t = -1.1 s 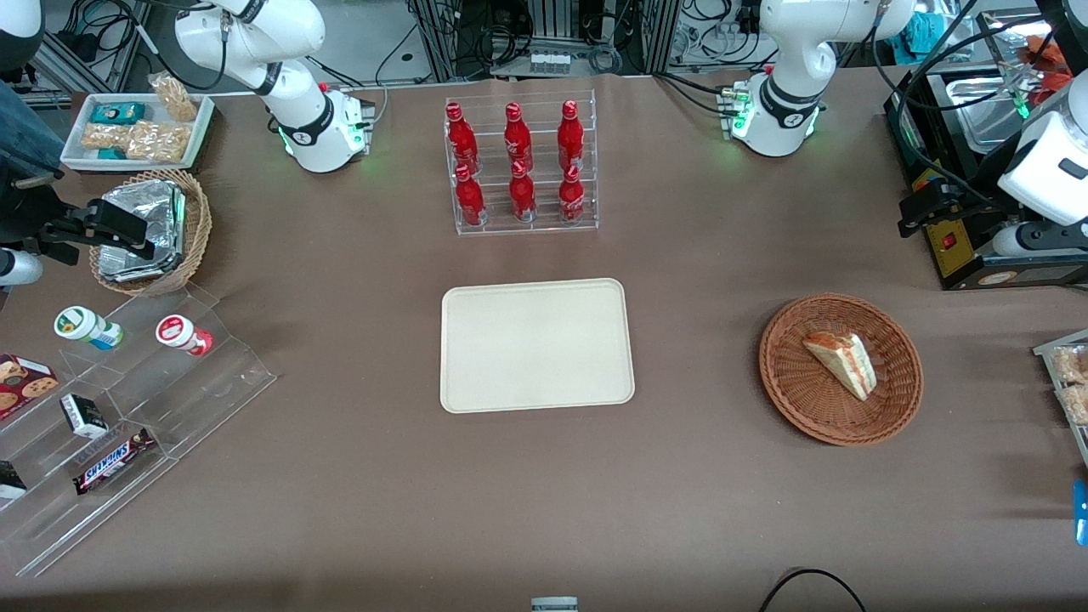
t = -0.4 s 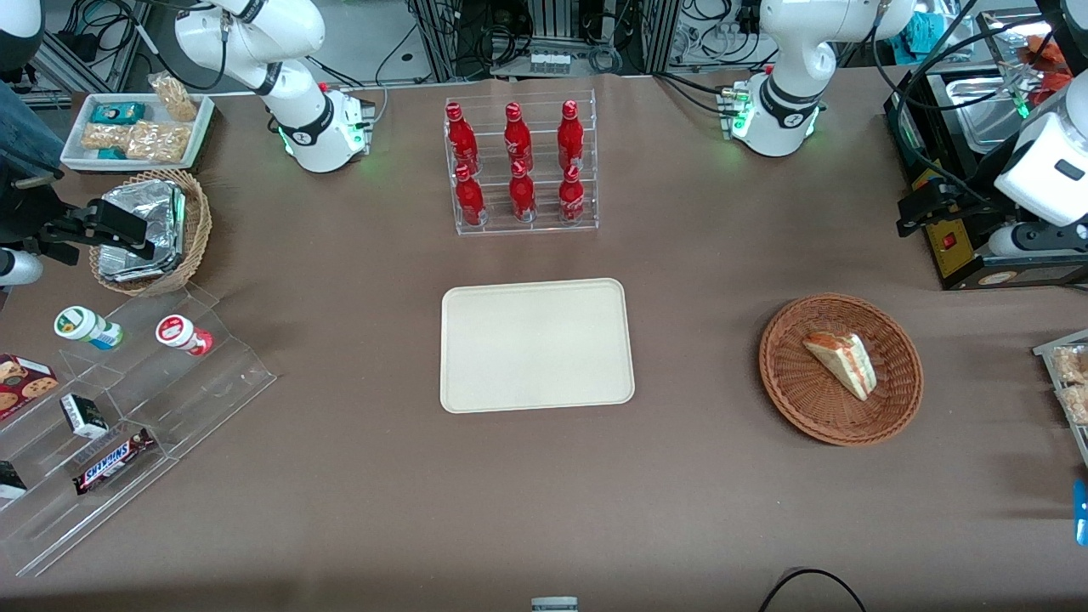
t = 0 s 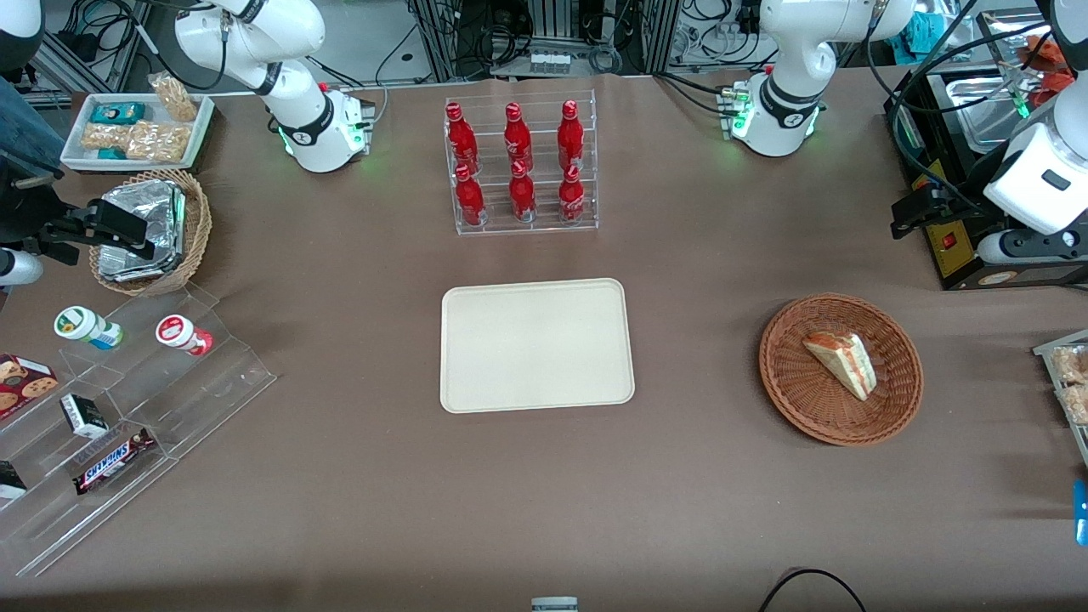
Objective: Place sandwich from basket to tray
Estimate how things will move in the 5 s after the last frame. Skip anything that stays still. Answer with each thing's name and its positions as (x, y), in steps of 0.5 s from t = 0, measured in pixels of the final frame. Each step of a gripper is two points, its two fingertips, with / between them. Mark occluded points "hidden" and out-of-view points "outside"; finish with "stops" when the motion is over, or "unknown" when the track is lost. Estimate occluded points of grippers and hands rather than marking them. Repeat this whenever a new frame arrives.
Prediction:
triangular sandwich: (843, 362) (843, 362) (843, 362) (843, 362) (843, 362) (843, 362) (842, 361) (827, 348) (722, 347) (638, 344) (590, 340)
gripper: (897, 232)/(966, 229) (887, 241)/(953, 238) (841, 306)/(896, 302) (839, 339)/(887, 324) (844, 353)/(874, 319) (843, 374)/(865, 337) (832, 362)/(846, 337) (828, 336)/(834, 330) (725, 324)/(733, 322) (599, 319)/(606, 318) (536, 312)/(543, 311)

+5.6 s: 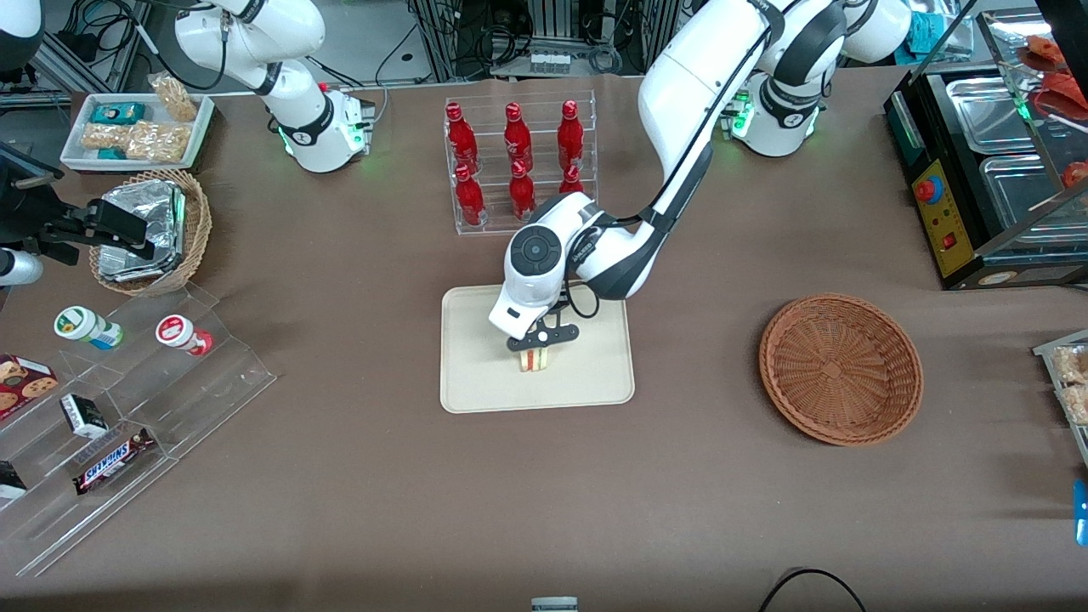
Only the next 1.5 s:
gripper: (526, 319)/(537, 317) (509, 315)/(552, 306) (585, 300)/(636, 286) (685, 299)/(740, 287)

